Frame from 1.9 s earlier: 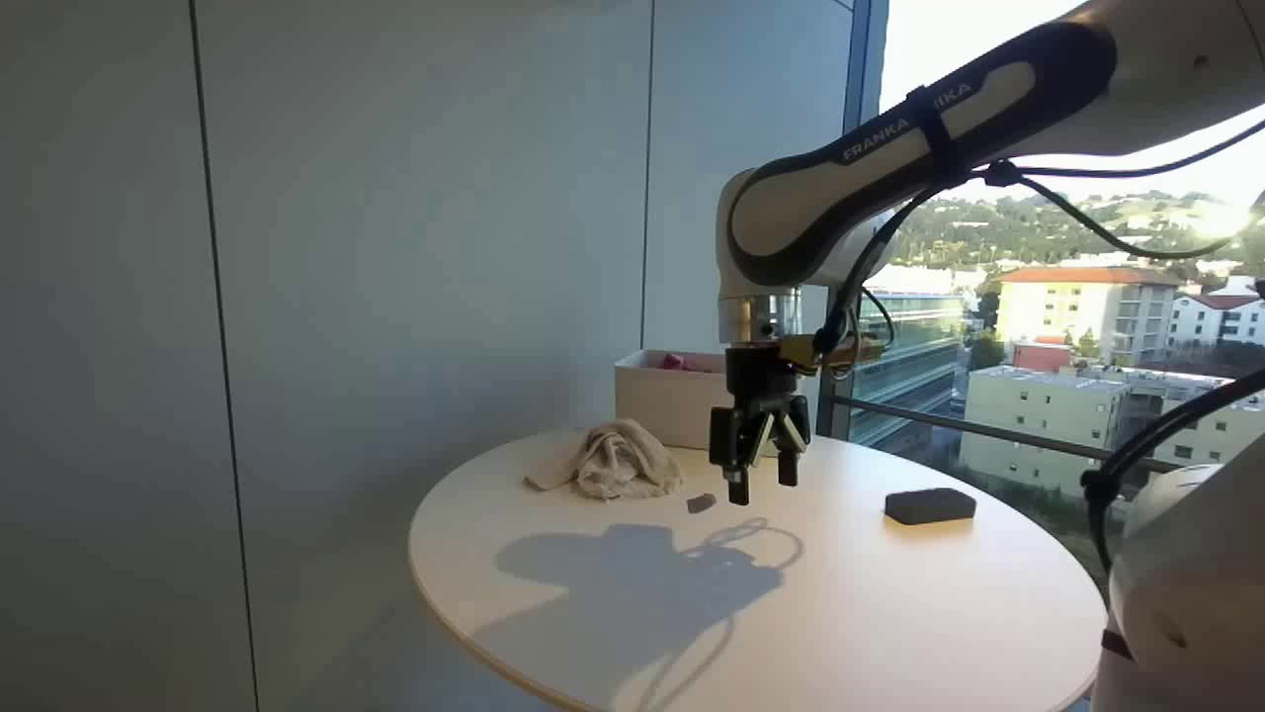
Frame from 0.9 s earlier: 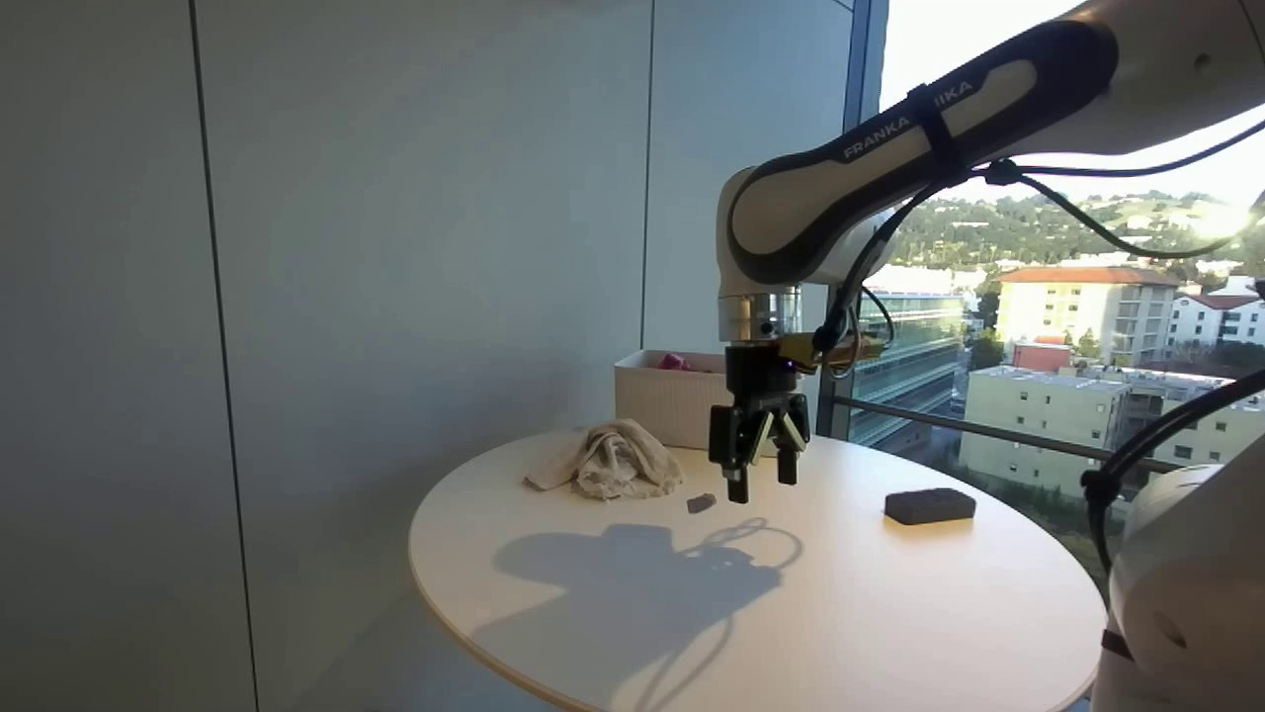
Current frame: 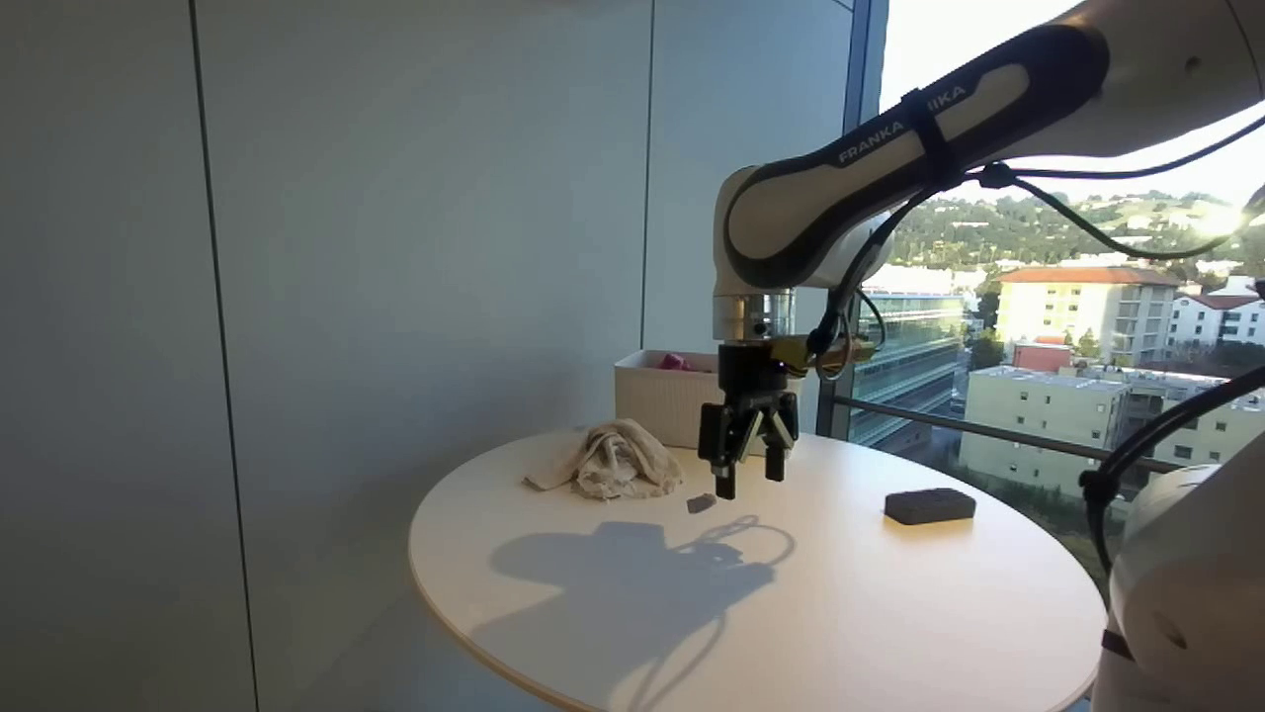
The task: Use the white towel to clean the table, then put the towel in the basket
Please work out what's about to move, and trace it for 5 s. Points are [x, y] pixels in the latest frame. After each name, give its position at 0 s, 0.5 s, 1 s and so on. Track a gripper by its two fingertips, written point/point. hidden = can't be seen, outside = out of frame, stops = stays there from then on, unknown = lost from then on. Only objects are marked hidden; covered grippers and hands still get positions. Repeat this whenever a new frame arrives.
white fringed towel: [615, 463] [615, 463] [615, 463] [615, 465] [607, 467] [599, 469] [647, 474] [699, 479] [730, 484] [703, 487] [676, 491]
gripper: [774, 479]/[729, 497] [691, 428]/[651, 447] [658, 409]/[620, 423] [638, 439]/[602, 453] [623, 453]/[599, 462] [613, 460]/[604, 463] [625, 396]/[616, 399] [713, 393]/[703, 395] [763, 472]/[752, 474] [746, 498]/[735, 501] [682, 473]/[672, 477]

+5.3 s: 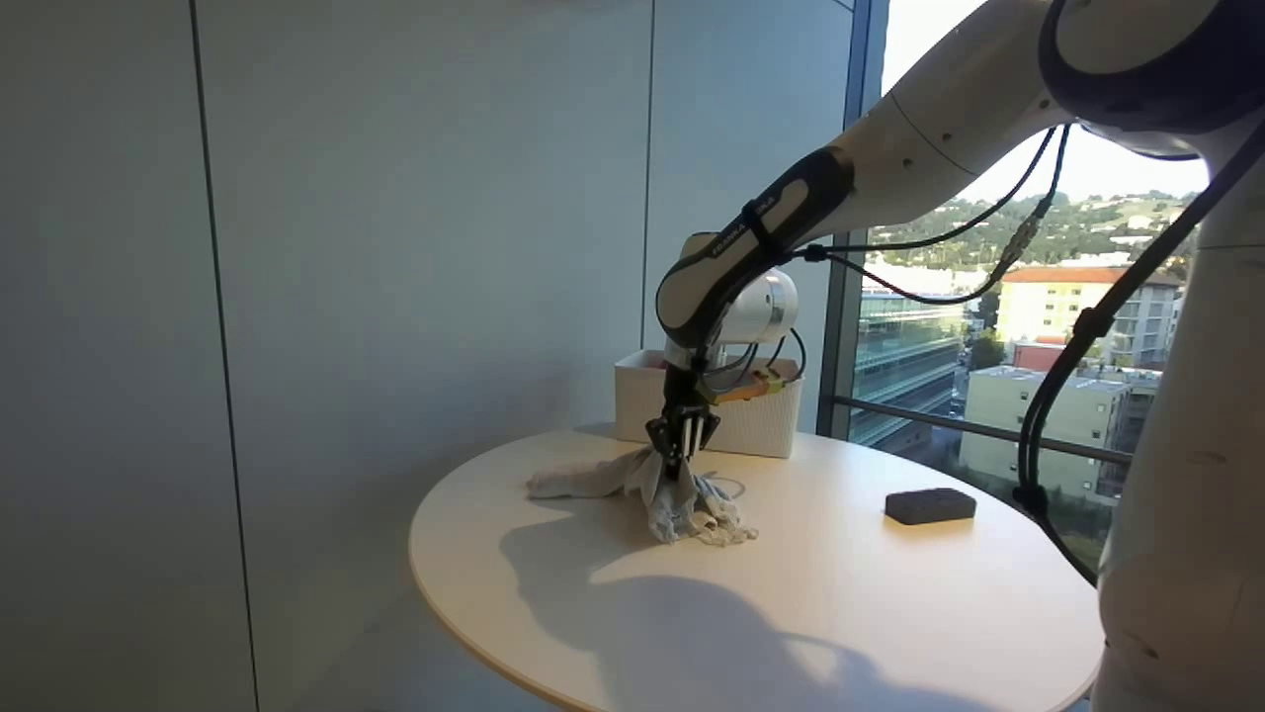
white fringed towel: [662, 492] [713, 493] [741, 496] [676, 527] [700, 503] [692, 508] [672, 516] [661, 453] [669, 345] [690, 309] [709, 279]
gripper: [681, 475]/[671, 478] [744, 486]/[733, 489] [760, 491]/[749, 495] [681, 513]/[671, 517] [717, 489]/[707, 492] [733, 478]/[722, 480] [688, 496]/[678, 499] [671, 412]/[663, 417] [680, 283]/[673, 290] [711, 220]/[702, 226] [725, 244]/[715, 248]

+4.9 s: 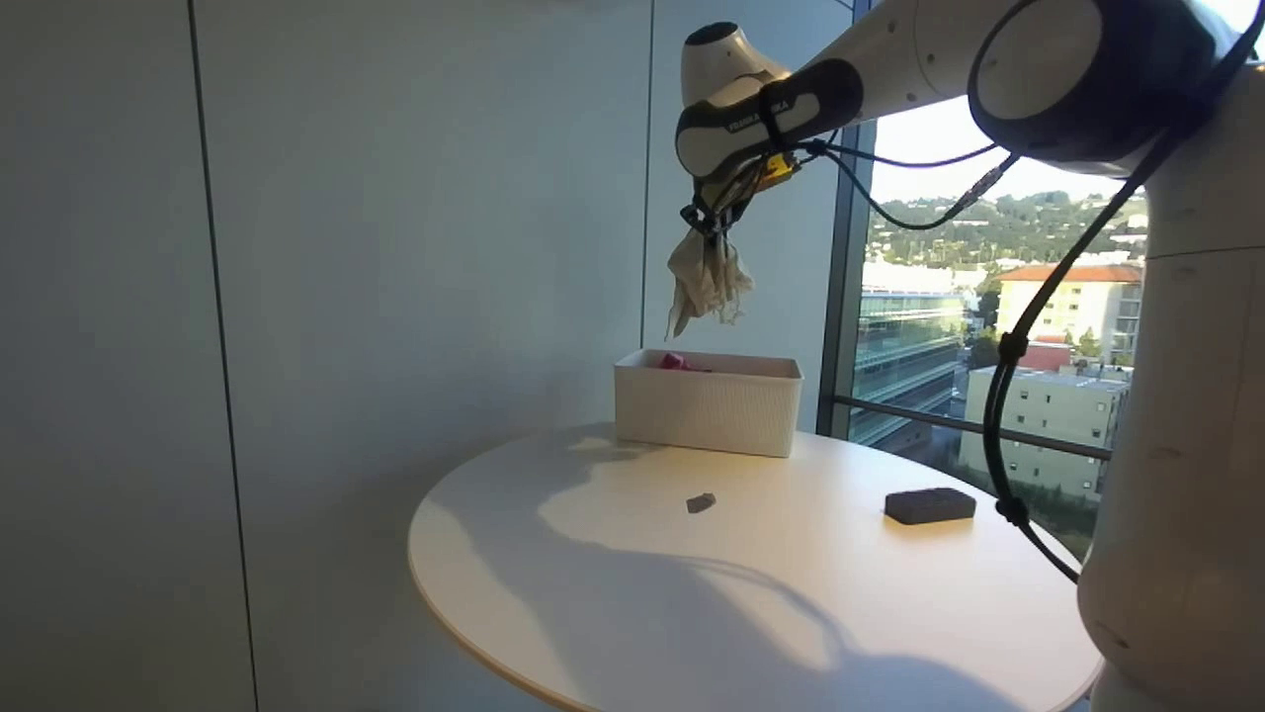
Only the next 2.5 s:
white fringed towel: [708, 277] [714, 292] [720, 333] [726, 380] stops
gripper: [724, 239]/[714, 244] [731, 256]/[720, 260] [736, 256]/[723, 261] [727, 253]/[691, 264] [683, 273]/[634, 276] [679, 363]/[627, 361]

